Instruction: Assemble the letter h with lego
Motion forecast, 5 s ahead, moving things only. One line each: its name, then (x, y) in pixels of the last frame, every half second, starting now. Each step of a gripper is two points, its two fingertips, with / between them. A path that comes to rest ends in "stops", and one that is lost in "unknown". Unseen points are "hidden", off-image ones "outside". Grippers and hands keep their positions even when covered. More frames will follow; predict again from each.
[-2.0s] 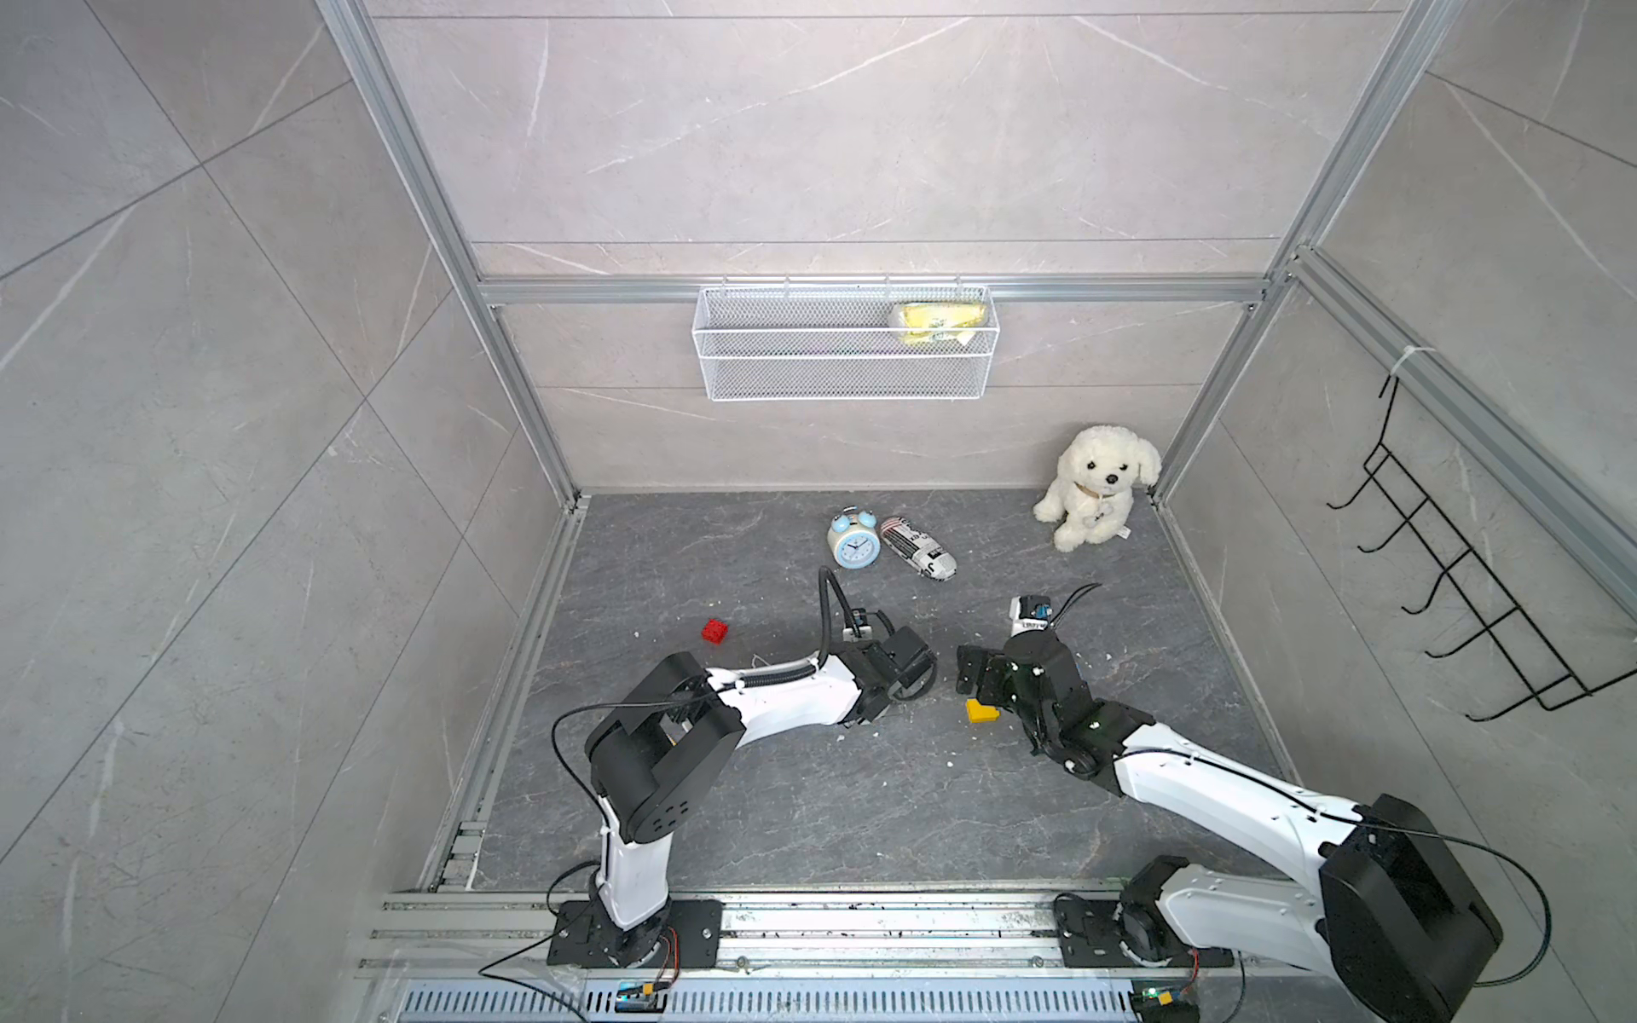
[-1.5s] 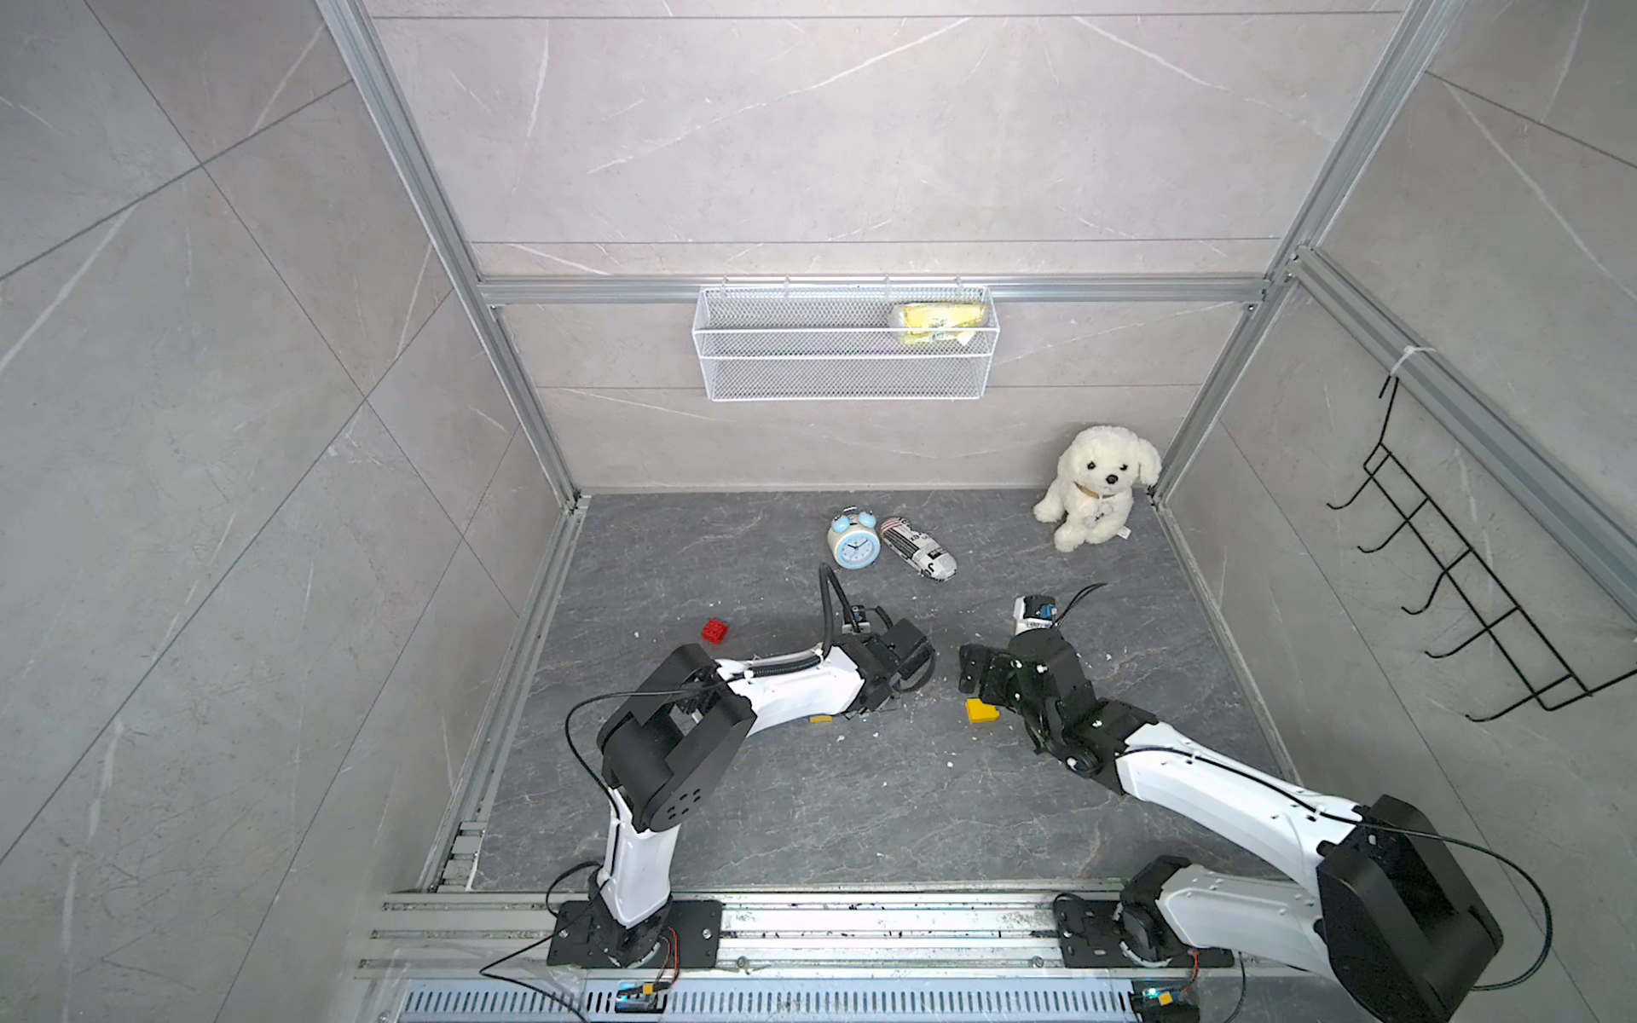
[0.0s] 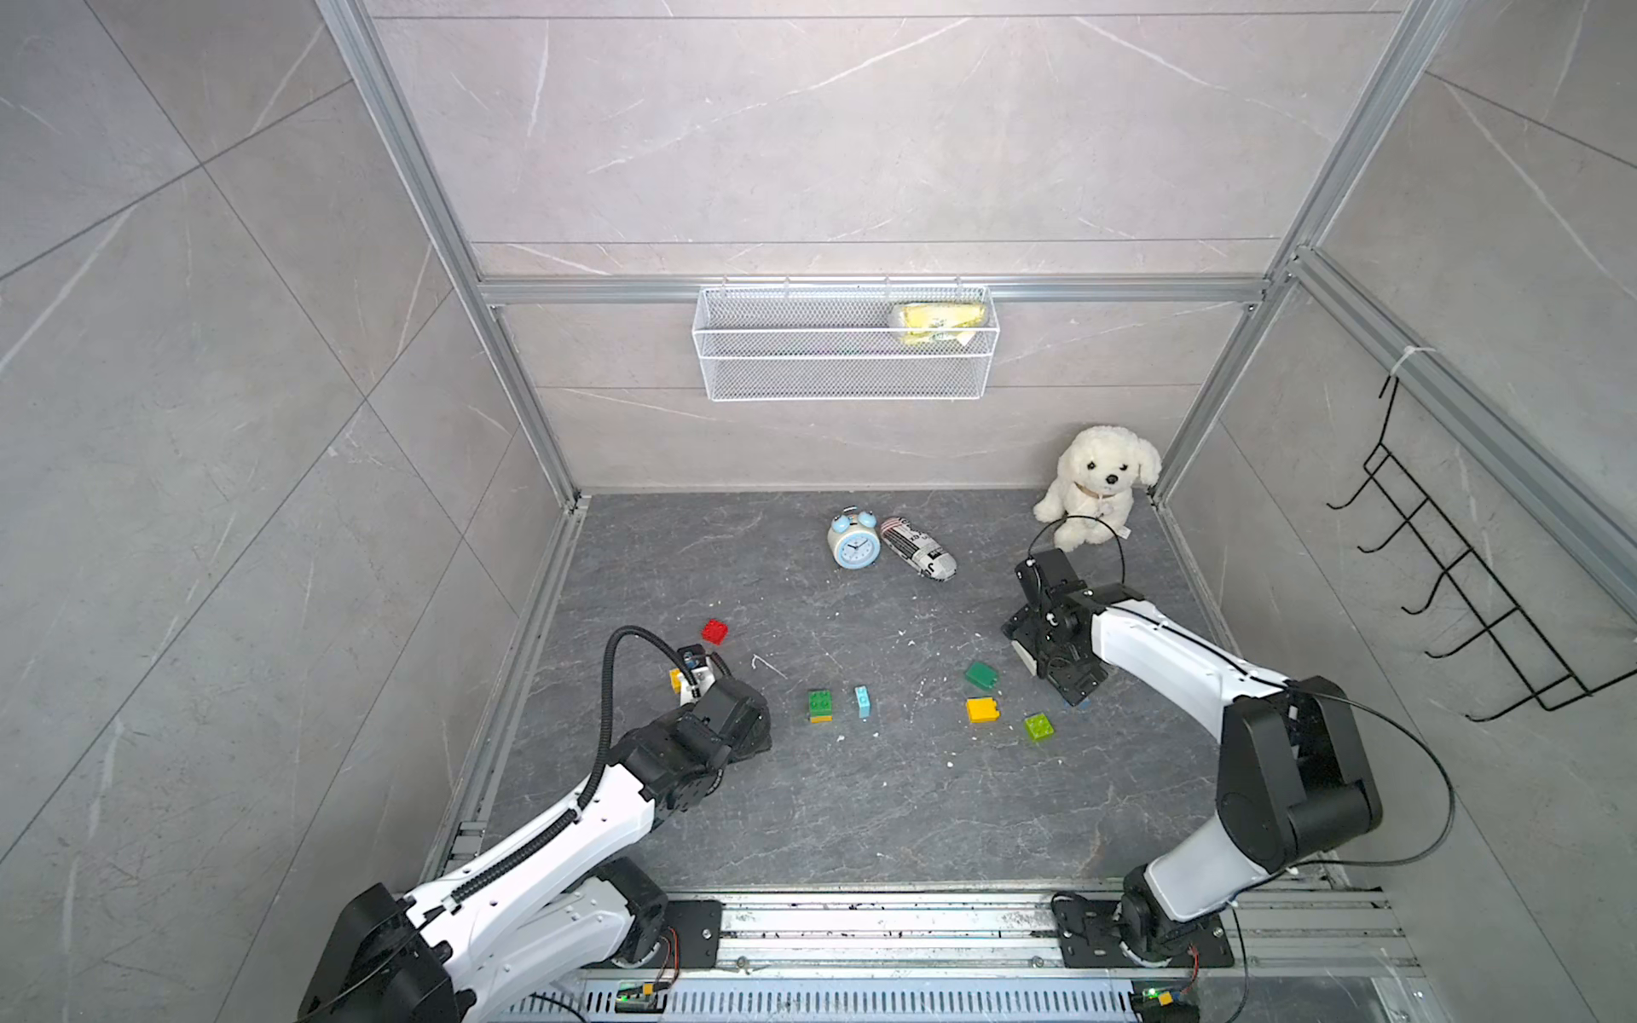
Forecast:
white lego brick: (1031, 655) hidden hidden hidden hidden hidden hidden hidden (826, 790) (826, 790) hidden
robot's left gripper: (684, 728)/(751, 712) (692, 731)/(759, 716) (695, 732)/(762, 717) (696, 733)/(762, 718) (693, 733)/(760, 718) (677, 731)/(745, 711) (660, 736)/(728, 711) (650, 741)/(718, 713) (715, 748)/(777, 737) (791, 769)/(859, 776) (794, 781)/(854, 786)
robot's right gripper: (1022, 638)/(1069, 686) (1008, 628)/(1049, 674) (1008, 635)/(1046, 677) (1015, 638)/(1042, 666) (964, 643)/(1003, 661) (868, 735)/(912, 733) (822, 802)/(866, 797) (792, 796)/(855, 794) (917, 668)/(980, 666) (940, 678)/(1004, 677) (937, 675)/(1001, 674)

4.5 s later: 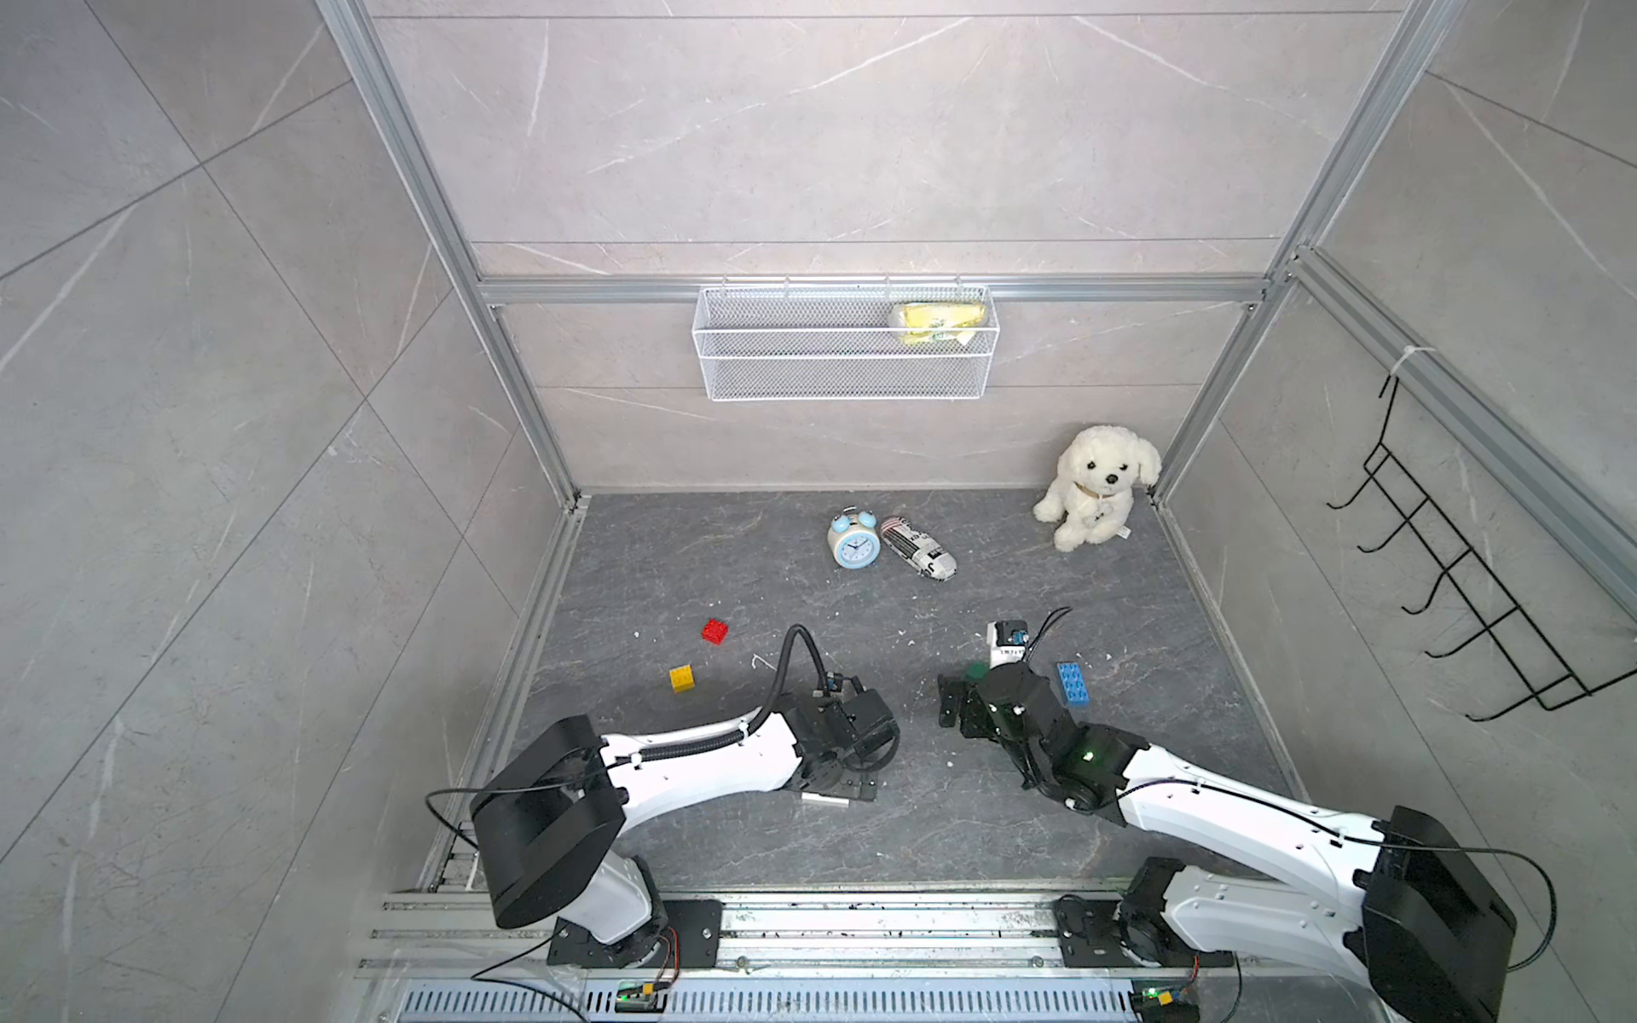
white lego brick: (826, 790) hidden (826, 790) hidden hidden hidden (834, 693) stops
robot's left gripper: (791, 768)/(859, 776) (794, 781)/(854, 786) (805, 782)/(855, 785) (808, 785)/(852, 787) (812, 767)/(857, 768) (799, 694)/(841, 685) stops

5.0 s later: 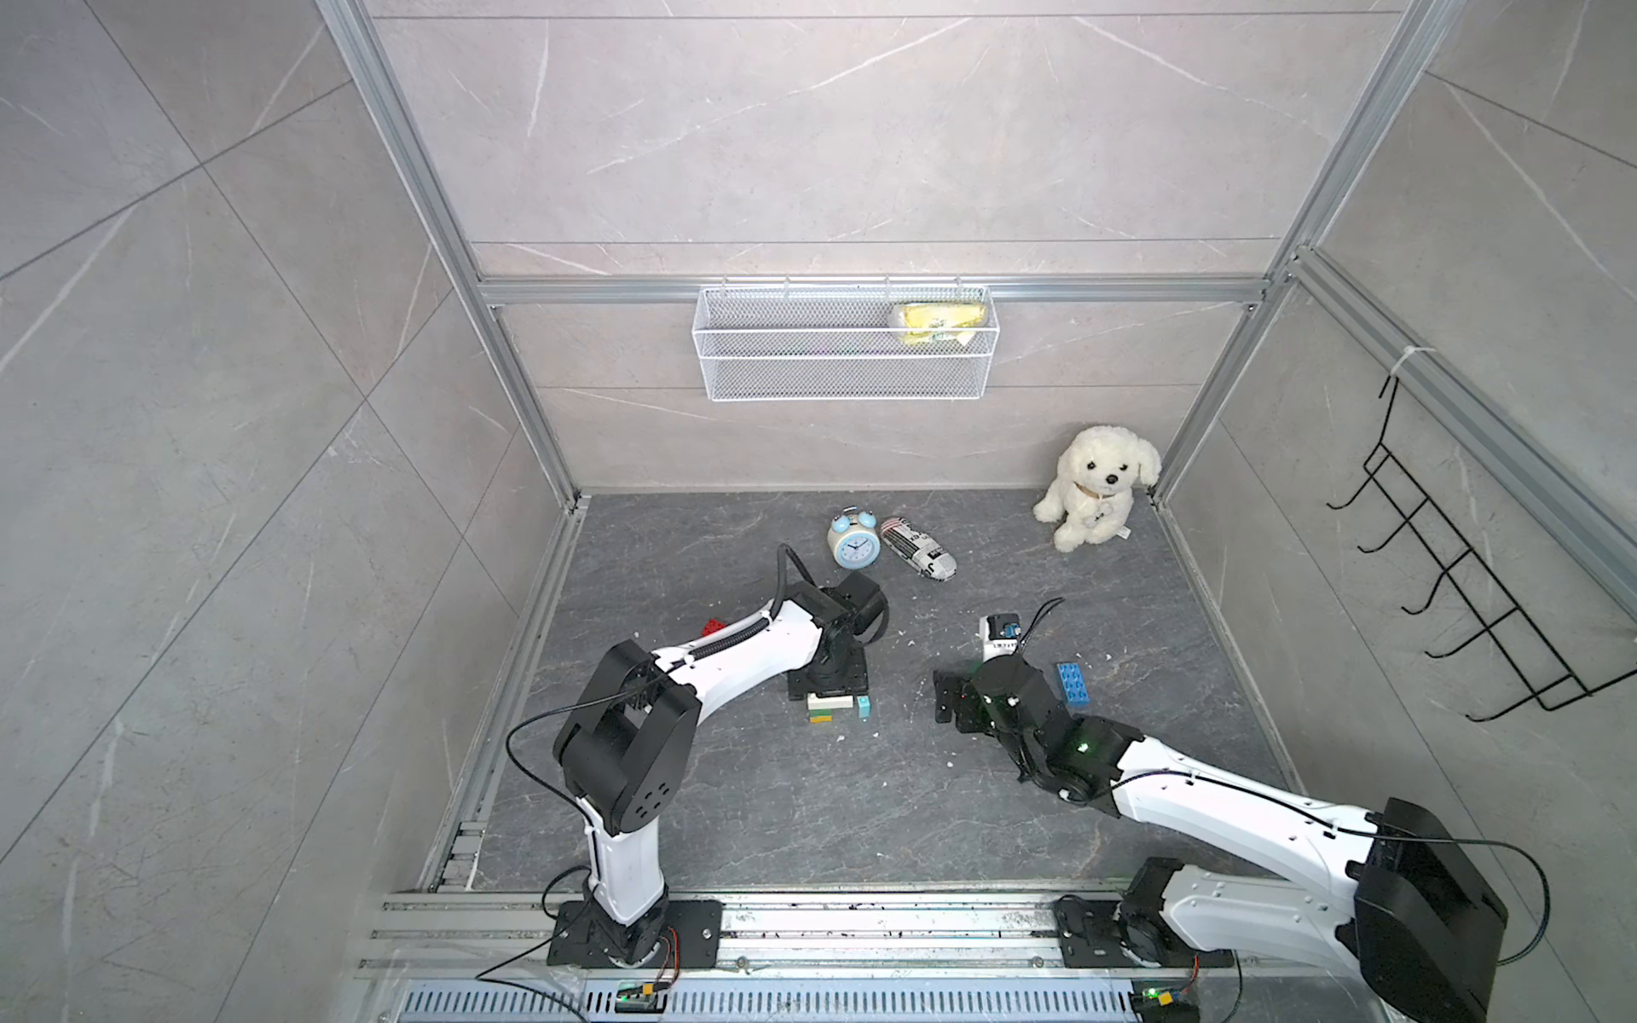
robot's right gripper: (935, 674)/(998, 672) (935, 675)/(997, 672) (935, 675)/(997, 672) (933, 678)/(995, 675) (933, 679)/(994, 676) (931, 681)/(992, 677) (932, 680)/(993, 676) (934, 676)/(995, 674) (936, 674)/(998, 671) (937, 672)/(1001, 670) (968, 666)/(1029, 677)

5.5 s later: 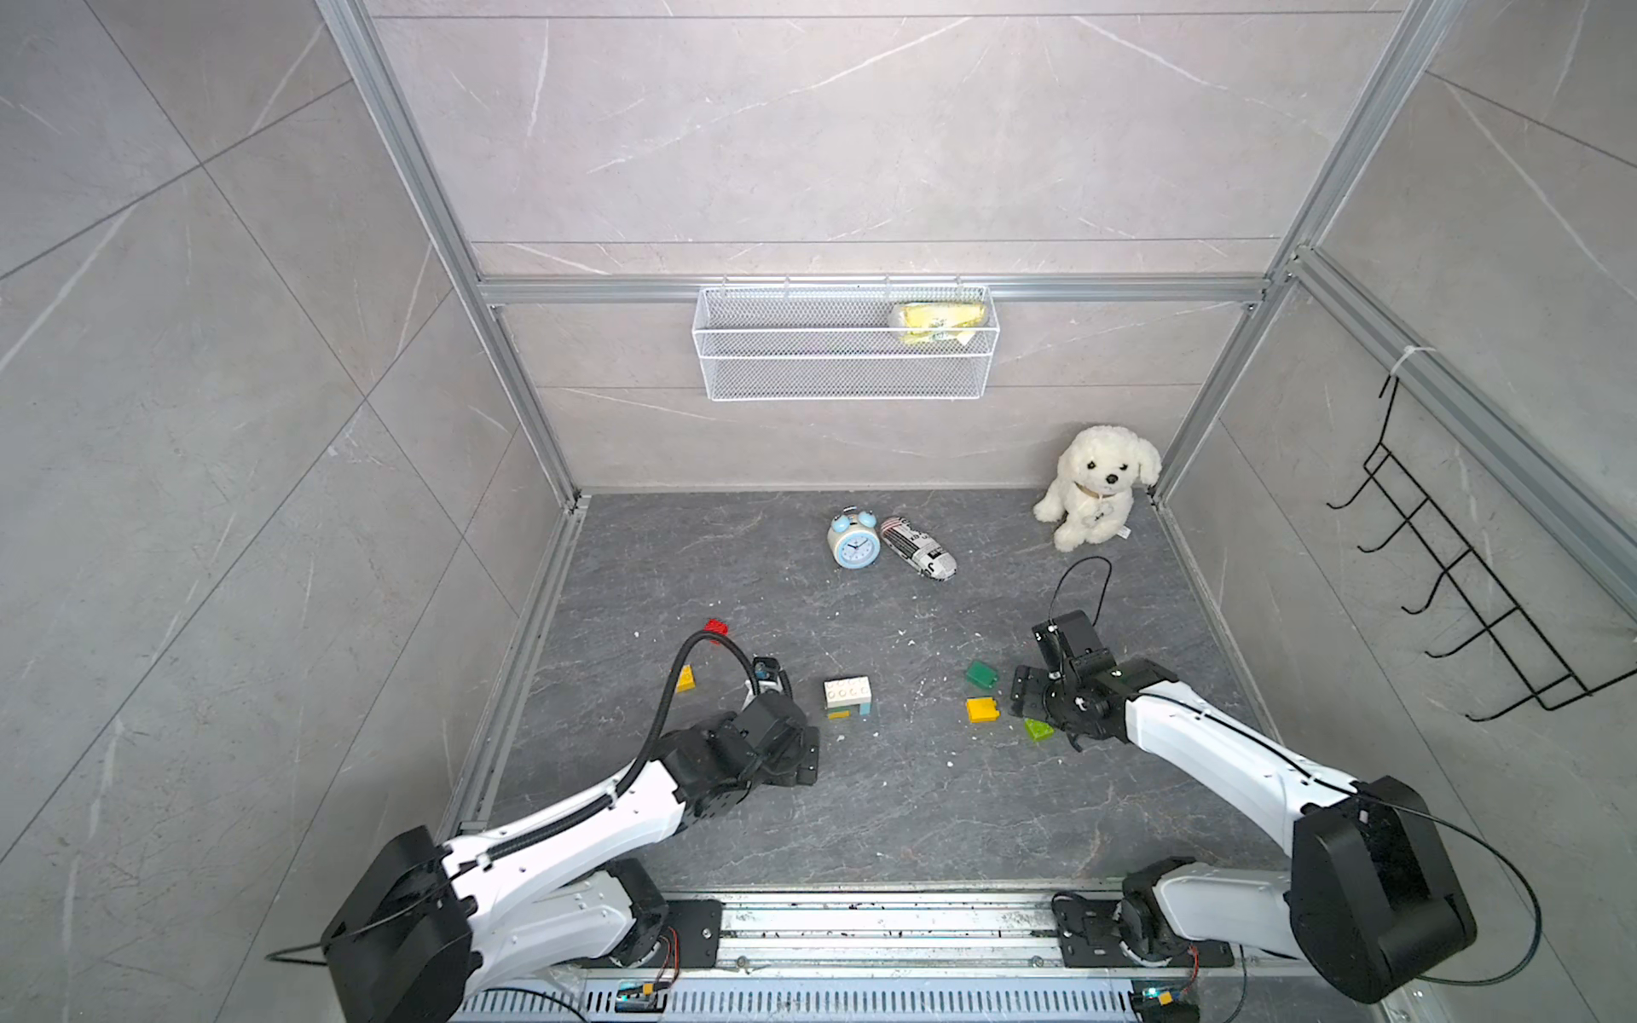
lime green lego brick: (1039, 726) hidden hidden hidden (1031, 729) hidden hidden hidden hidden (880, 770) (880, 770)
robot's left gripper: (745, 735)/(810, 742) (727, 729)/(793, 732) (728, 731)/(794, 736) (729, 731)/(795, 735) (729, 730)/(795, 733) (718, 731)/(785, 731) (666, 739)/(735, 722) (658, 724)/(718, 692) (664, 692)/(707, 671) (662, 687)/(699, 673) (674, 683)/(693, 676)
robot's right gripper: (1015, 697)/(1067, 711) (1010, 725)/(1056, 735) (1013, 731)/(1049, 736) (1007, 729)/(1051, 732) (1011, 725)/(1040, 726) (954, 746)/(976, 743) (873, 771)/(900, 766) (854, 776)/(897, 772) (897, 676)/(936, 674) stops

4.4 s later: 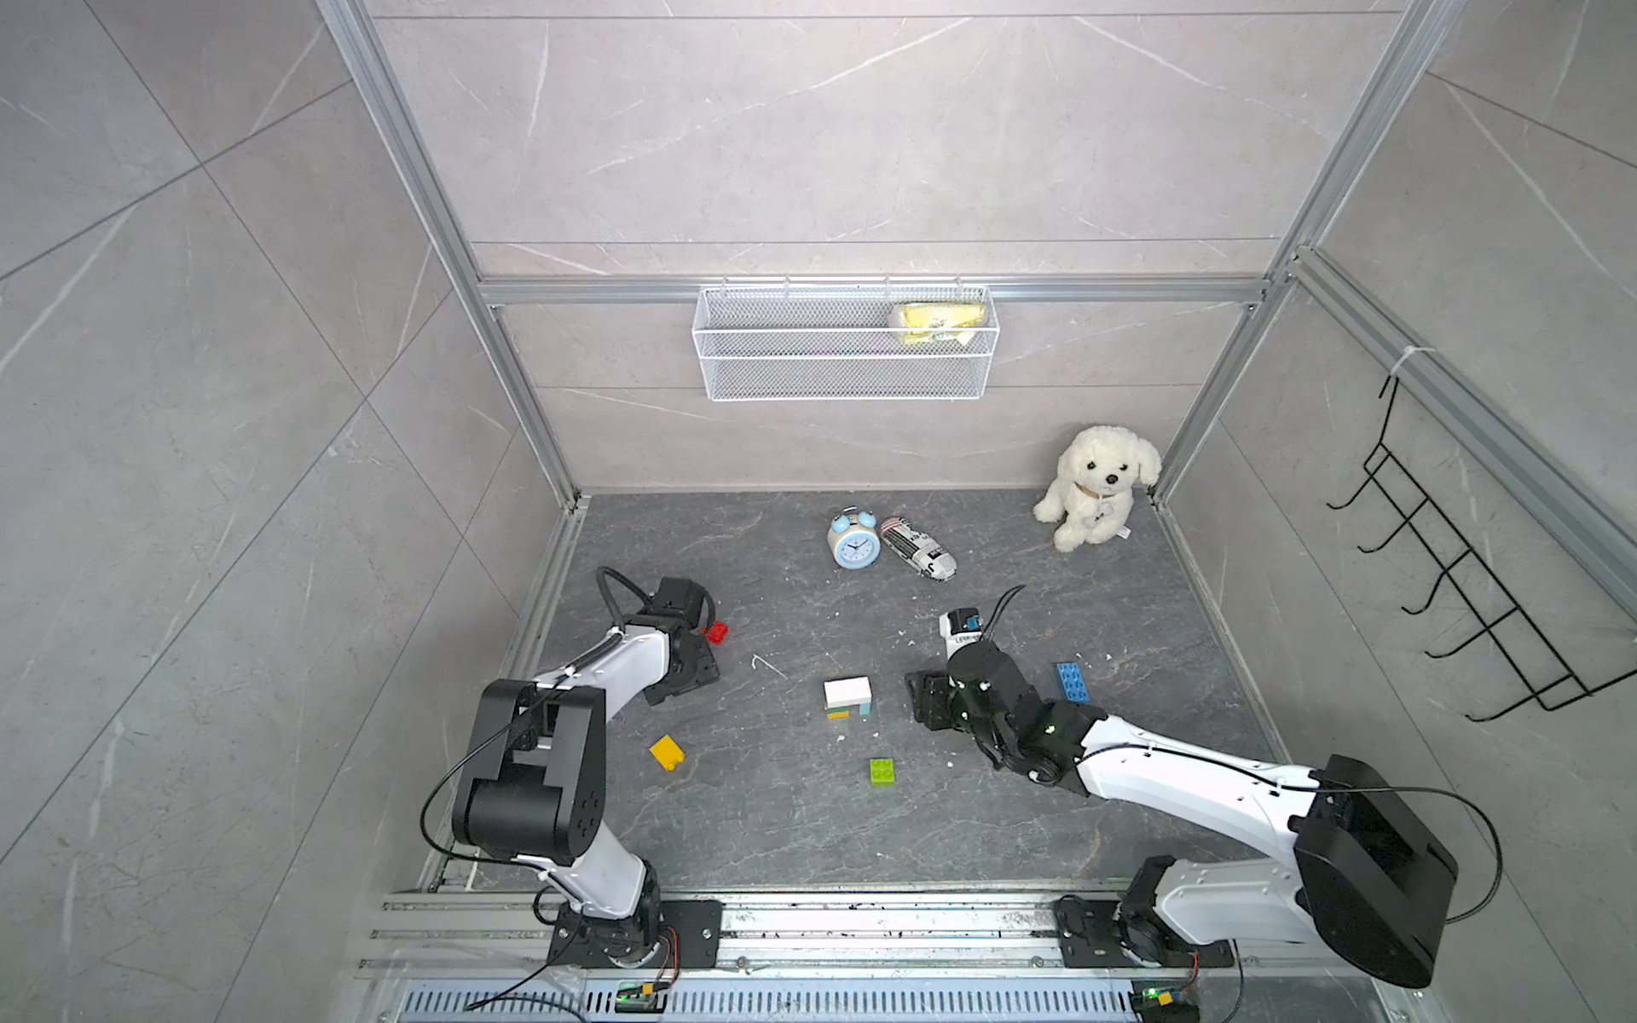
robot's left gripper: (664, 686)/(701, 672) (673, 684)/(692, 676) (704, 689)/(723, 682) (858, 752)/(881, 751) (869, 767)/(892, 766) (874, 769)/(896, 768) (881, 773)/(903, 773) (880, 776)/(902, 775) (886, 782)/(908, 782) (886, 784)/(909, 784) (870, 795)/(910, 797)
robot's right gripper: (906, 678)/(943, 674) (907, 674)/(943, 670) (928, 667)/(961, 667) (959, 664)/(989, 672) stops

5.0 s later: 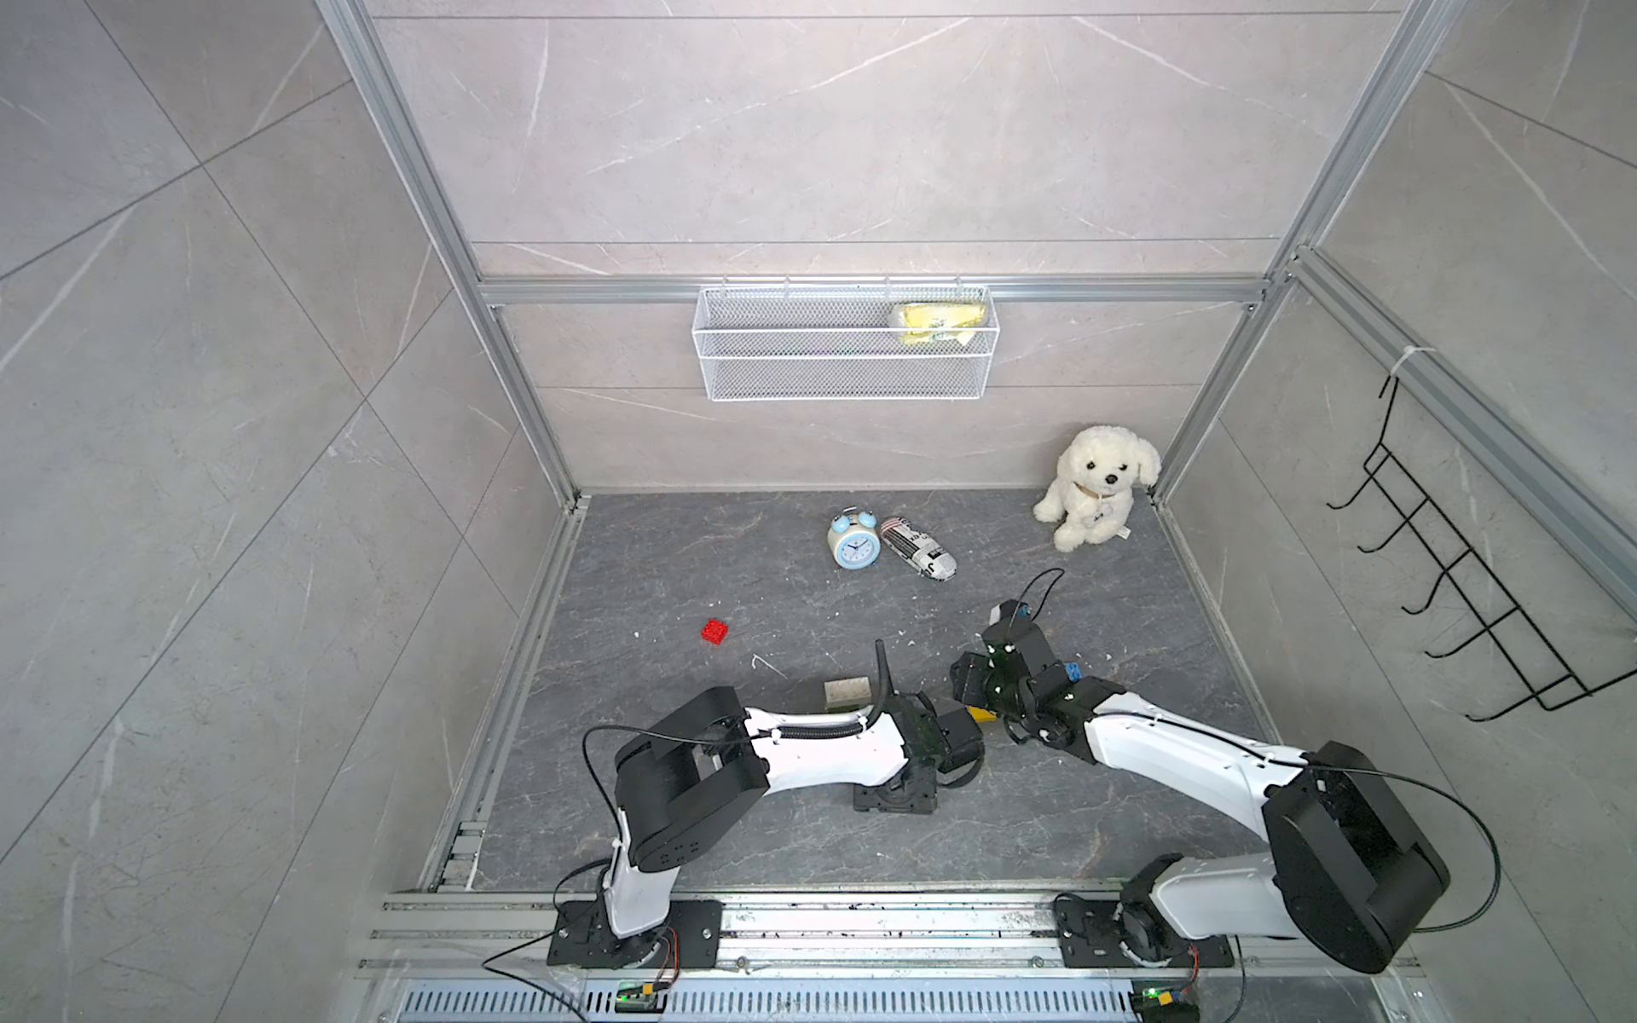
red lego brick: (714, 629) (714, 629) (714, 629) (714, 629) (714, 629) (714, 629) (714, 629) (717, 630) (721, 632) hidden (737, 685)
robot's left gripper: (870, 795)/(910, 797) (865, 782)/(891, 784) (818, 777)/(840, 776) (769, 751)/(798, 746) (754, 726)/(797, 718) (674, 654)/(720, 629) (693, 634)/(732, 602) (705, 641)/(730, 616) (732, 644)/(748, 633) (722, 706)/(759, 690) (721, 703)/(760, 684)

